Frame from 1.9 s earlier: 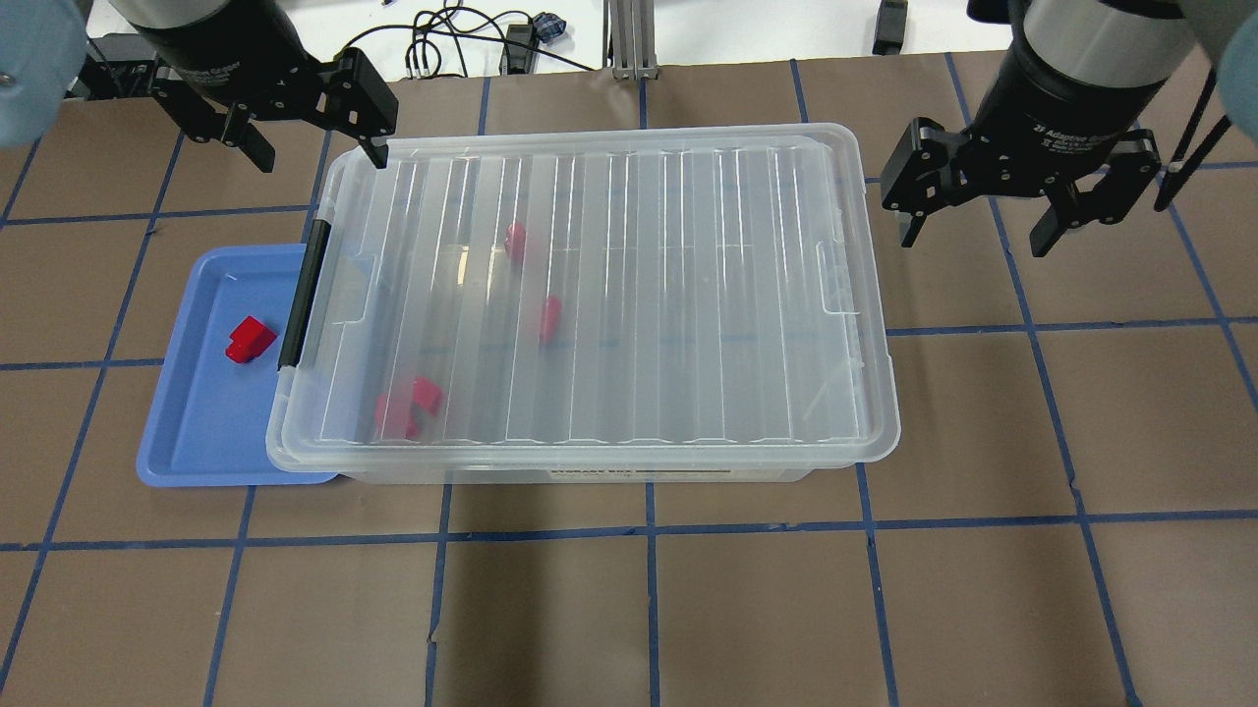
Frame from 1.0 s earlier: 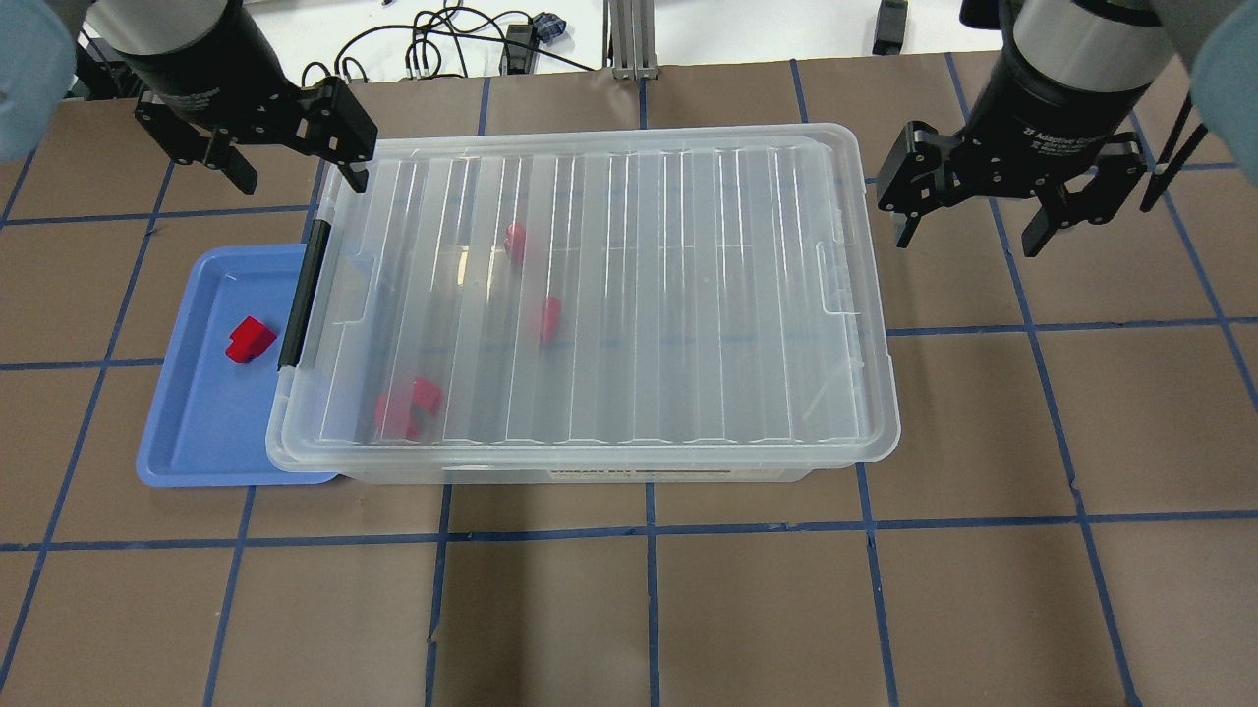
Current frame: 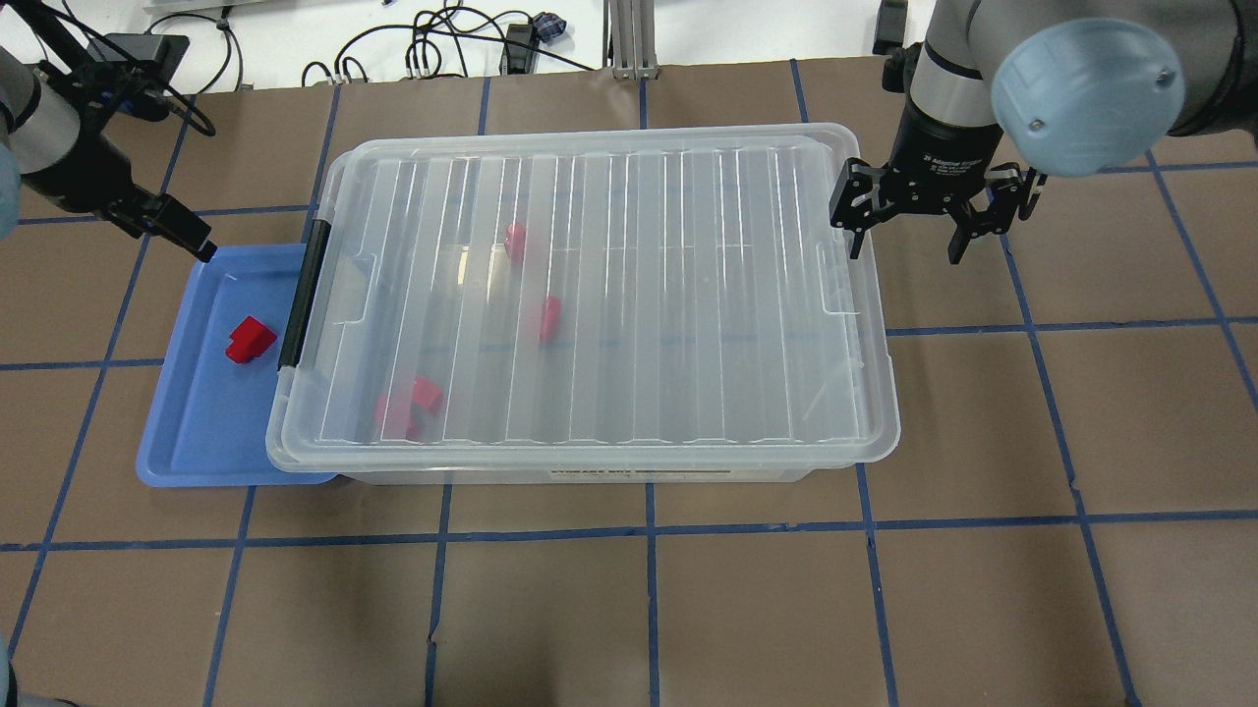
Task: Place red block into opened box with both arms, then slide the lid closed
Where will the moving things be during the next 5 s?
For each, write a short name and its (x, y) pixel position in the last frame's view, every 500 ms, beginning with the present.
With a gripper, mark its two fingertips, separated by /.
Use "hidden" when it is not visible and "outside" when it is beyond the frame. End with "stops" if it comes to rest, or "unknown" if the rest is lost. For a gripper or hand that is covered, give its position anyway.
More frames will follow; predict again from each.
clear plastic lid: (590, 302) (590, 302) (590, 302) (611, 301) (639, 299) (667, 297) (707, 295) (743, 293) (762, 293) (785, 293) (797, 293)
red block: (250, 340) (250, 340) (250, 340) (250, 340) (250, 340) (250, 340) (250, 340) (234, 312) (238, 232) (316, 222) (376, 241)
robot's left gripper: (145, 234)/(209, 255) (191, 290)/(246, 308) (213, 306)/(265, 322) (224, 317)/(276, 333) (231, 325)/(278, 340) (231, 329)/(272, 343) (235, 331)/(263, 340) (225, 305)/(245, 313) (228, 221)/(252, 229) (296, 202)/(324, 206) (380, 235)/(409, 235)
robot's right gripper: (858, 253)/(949, 258) (855, 259)/(943, 263) (860, 260)/(947, 265) (858, 266)/(944, 270) (871, 267)/(957, 270) (918, 258)/(1005, 261) (965, 252)/(1053, 252) (1001, 253)/(1090, 250) (1022, 255)/(1110, 250) (1047, 255)/(1134, 248) (1058, 255)/(1146, 246)

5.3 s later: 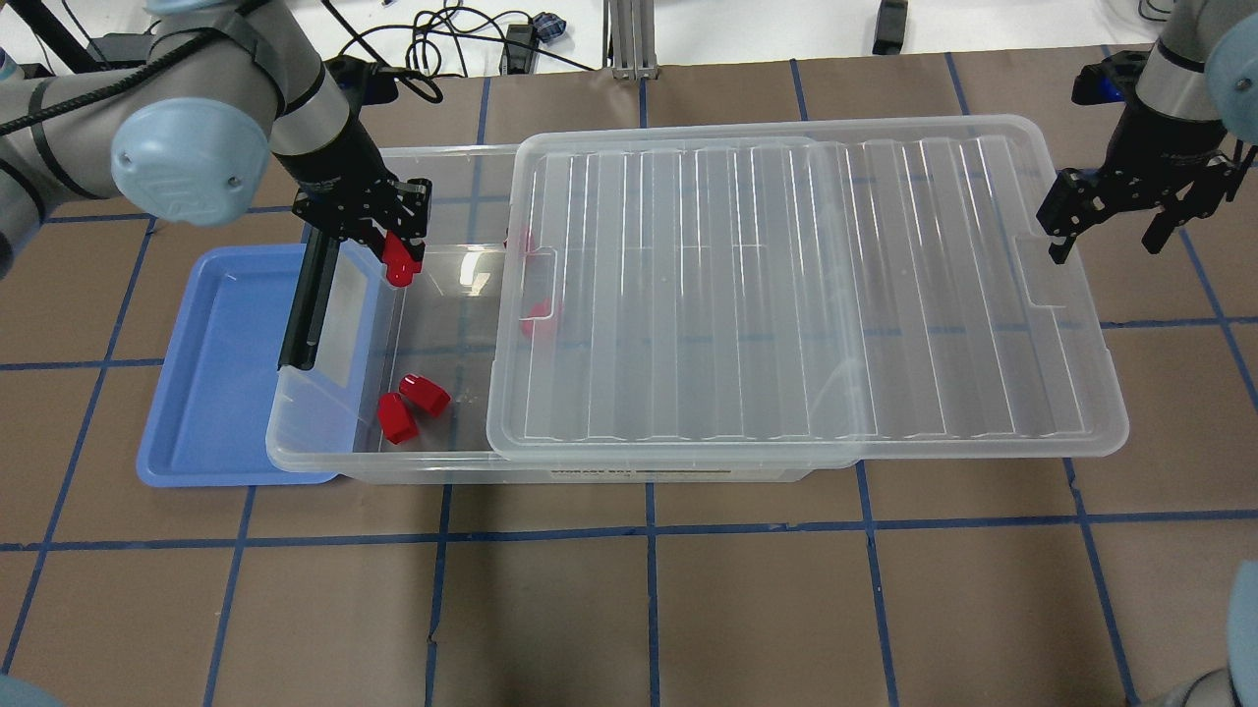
clear plastic lid: (800, 293) (802, 293) (802, 293) (802, 293) (802, 293) (802, 293) (802, 293) (799, 293) (760, 293) (720, 294) (668, 296)
red block: (399, 261) (421, 289) (437, 315) (448, 322) (462, 328) stops
robot's left gripper: (390, 256)/(418, 255) (412, 284)/(439, 282) (428, 311)/(453, 308) (430, 310)/(461, 307) (387, 267)/(461, 259) (333, 222)/(421, 213) (279, 207)/(379, 200) (262, 198)/(366, 194) (272, 202)/(373, 197) (273, 188)/(373, 182) (268, 183)/(370, 177)
robot's right gripper: (1059, 256)/(1146, 247) (1064, 255)/(1151, 245) (1087, 226)/(1181, 215) (1109, 206)/(1212, 194) (1116, 209)/(1219, 197) (1145, 241)/(1246, 237) (1129, 258)/(1225, 258) (1098, 261)/(1190, 264) (1058, 267)/(1148, 271) (1000, 266)/(1090, 270) (949, 266)/(1037, 272)

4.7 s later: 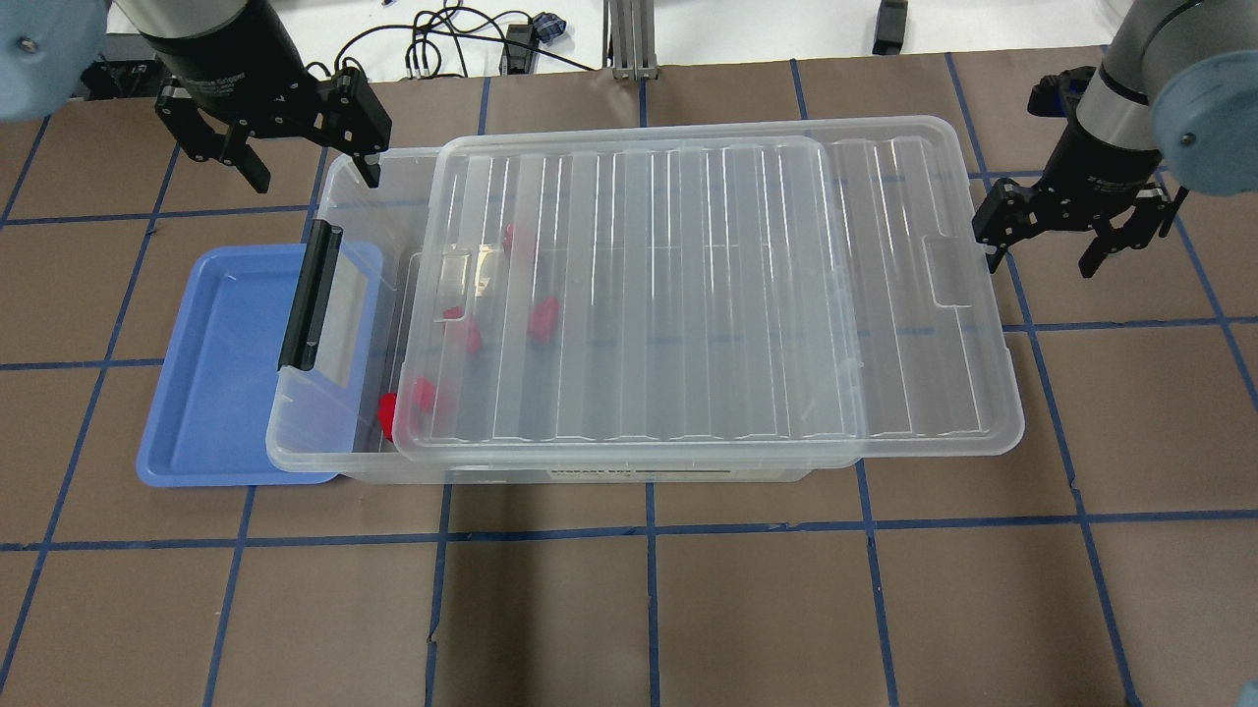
clear plastic lid: (704, 295) (643, 296) (620, 299) (608, 300) (601, 300) stops
robot's right gripper: (980, 265)/(1068, 270) (930, 267)/(1018, 273) (910, 269)/(997, 274) (899, 270)/(986, 277) (891, 271)/(978, 277) (888, 267)/(975, 273) (920, 230)/(1020, 237) (934, 255)/(1046, 263) (898, 259)/(1010, 263) stops

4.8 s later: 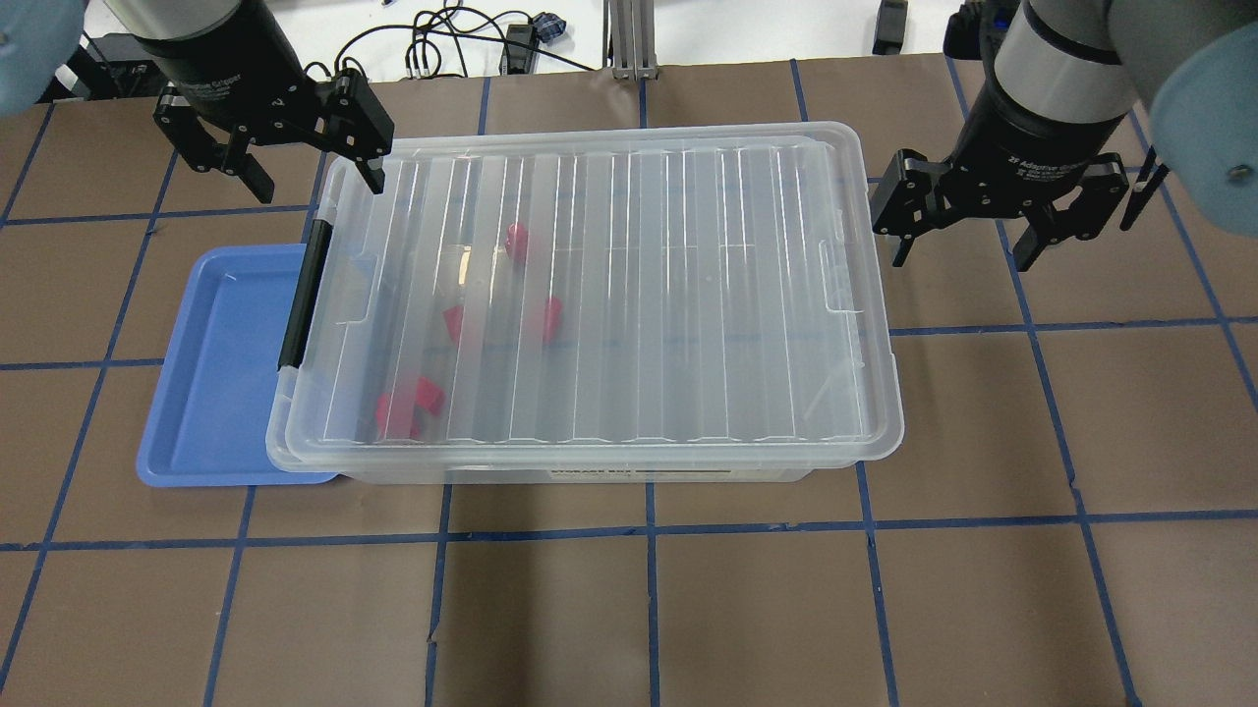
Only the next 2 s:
robot's left gripper: (275, 195)/(377, 186) (274, 191)/(376, 183) (274, 186)/(376, 178) (272, 179)/(375, 171) (269, 171)/(374, 162)

